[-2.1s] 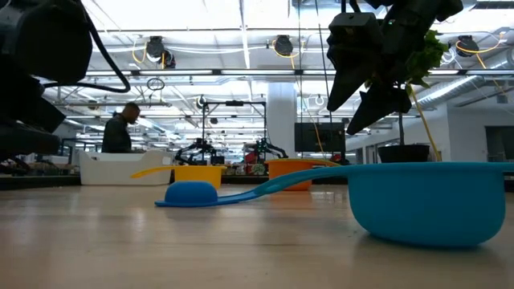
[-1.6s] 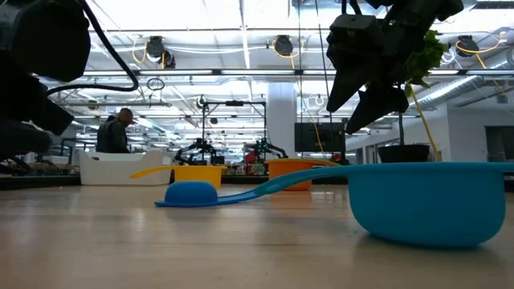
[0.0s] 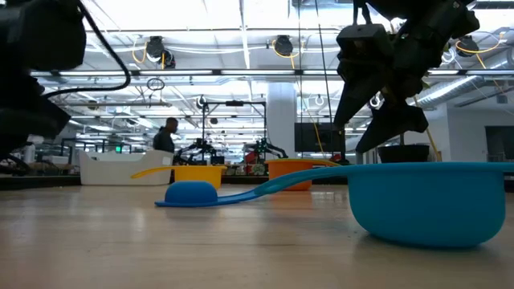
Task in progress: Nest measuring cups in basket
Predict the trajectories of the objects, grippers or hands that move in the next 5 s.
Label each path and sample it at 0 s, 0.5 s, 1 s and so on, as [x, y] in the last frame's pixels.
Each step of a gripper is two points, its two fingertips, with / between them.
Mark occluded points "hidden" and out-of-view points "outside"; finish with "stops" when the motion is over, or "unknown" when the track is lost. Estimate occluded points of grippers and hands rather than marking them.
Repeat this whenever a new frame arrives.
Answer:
purple measuring cup: hidden [2, 185] [1, 189] hidden hidden hidden [141, 177] [147, 184] [157, 196] [167, 208] [165, 210]
teal measuring cup: [416, 200] [416, 200] [416, 200] [416, 200] [416, 200] [417, 198] [419, 197] [408, 195] [389, 194] [369, 193] [365, 193]
small blue measuring spoon: [199, 195] [199, 195] [199, 195] [199, 195] [199, 195] [215, 194] [235, 192] [248, 191] [257, 190] [266, 190] [267, 189]
robot's left gripper: outside outside outside/[18, 192] outside/[5, 208] outside/[4, 203] [26, 178]/[38, 176] [106, 116]/[116, 109] [151, 79]/[153, 77] [166, 58]/[183, 33] outside [140, 113]/[148, 100]
robot's right gripper: [340, 125]/[361, 148] [331, 122]/[352, 145] [330, 122]/[351, 145] [329, 121]/[351, 144] [328, 121]/[350, 144] [318, 112]/[342, 138] [267, 10]/[278, 56] [295, 8]/[306, 54] [354, 0]/[354, 50] [391, 35]/[381, 75] [390, 32]/[380, 73]

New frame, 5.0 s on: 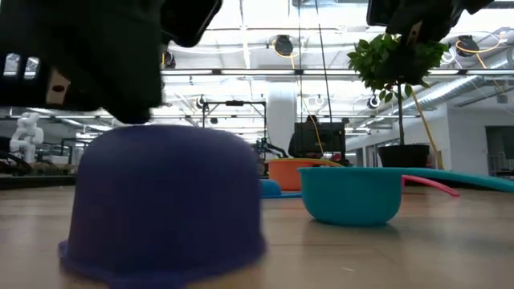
purple measuring cup: [165, 210] [50, 189] stops
robot's left gripper: [140, 113]/[148, 100] [16, 110]/[19, 107] outside outside outside [7, 94]/[18, 84] [55, 66]/[58, 52] [56, 84]/[58, 68] [30, 106]/[29, 89] [39, 104]/[36, 87] [32, 144]/[29, 128]
robot's right gripper: [390, 32]/[380, 73] [364, 30]/[364, 71] [300, 3]/[306, 53] [247, 17]/[261, 66] [235, 27]/[259, 72] [215, 84]/[245, 121] [224, 90]/[260, 128] [195, 112]/[237, 156] [147, 135]/[192, 177] [149, 150]/[190, 189] [147, 170]/[191, 209]

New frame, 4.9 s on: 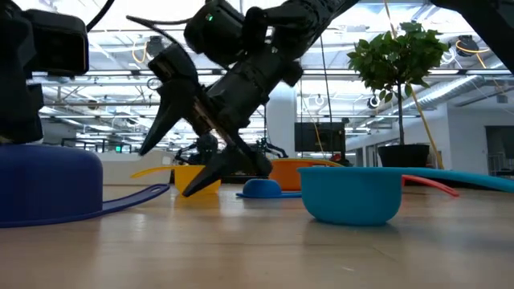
purple measuring cup: [50, 189] [52, 188] [51, 188] [52, 187] [52, 187] [45, 186] [86, 155] [160, 103] [221, 51] [246, 31] hidden
robot's left gripper: [33, 136]/[29, 119] [26, 164]/[25, 150] [23, 176]/[20, 164] [22, 178]/[17, 168] [16, 179]/[10, 169] [10, 176]/[7, 164] outside [73, 42]/[74, 24] [134, 41]/[138, 27] [188, 13]/[190, 1] outside
robot's right gripper: [152, 163]/[194, 200] [139, 173]/[183, 214] [148, 185]/[166, 203] [154, 187]/[163, 196] [148, 178]/[168, 199] [159, 193]/[160, 194] [169, 153]/[169, 153] [219, 81]/[219, 81] [250, 24]/[250, 24] [272, 4]/[272, 4] outside

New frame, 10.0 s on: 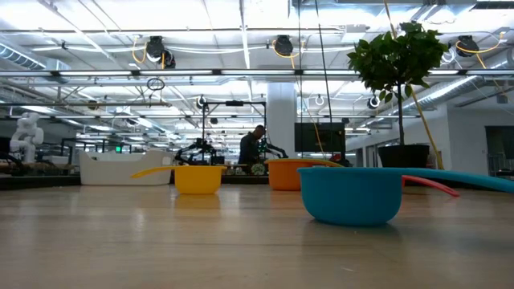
purple measuring cup: hidden hidden [315, 29] [305, 99] [301, 120] [297, 135] [294, 142] [291, 149] [290, 159] [289, 169] [289, 169]
robot's right gripper: outside outside [332, 11]/[332, 11] [332, 71]/[332, 71] [333, 95]/[333, 95] [323, 108]/[323, 108] [322, 117]/[322, 116] [327, 132]/[325, 124] [336, 141]/[336, 139] [348, 108]/[350, 116] [340, 132]/[338, 139]

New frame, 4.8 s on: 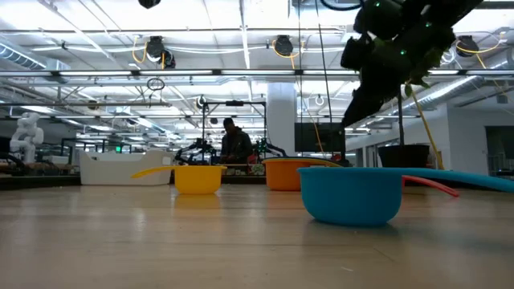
robot's left gripper: outside outside outside outside [196, 32]/[207, 19] [162, 74]/[177, 60] [165, 118]/[167, 107] [153, 150]/[143, 157] [155, 171]/[144, 175] [150, 185]/[143, 186] [163, 177]/[158, 176]
robot's right gripper: [346, 115]/[343, 123] [329, 151]/[328, 154] [326, 160]/[326, 162] [326, 160]/[325, 162] [325, 153]/[325, 156] [320, 97]/[326, 113] [324, 34]/[333, 66] [308, 10]/[316, 50] [323, 13]/[328, 56] [325, 8]/[330, 52] [312, 10]/[320, 51]

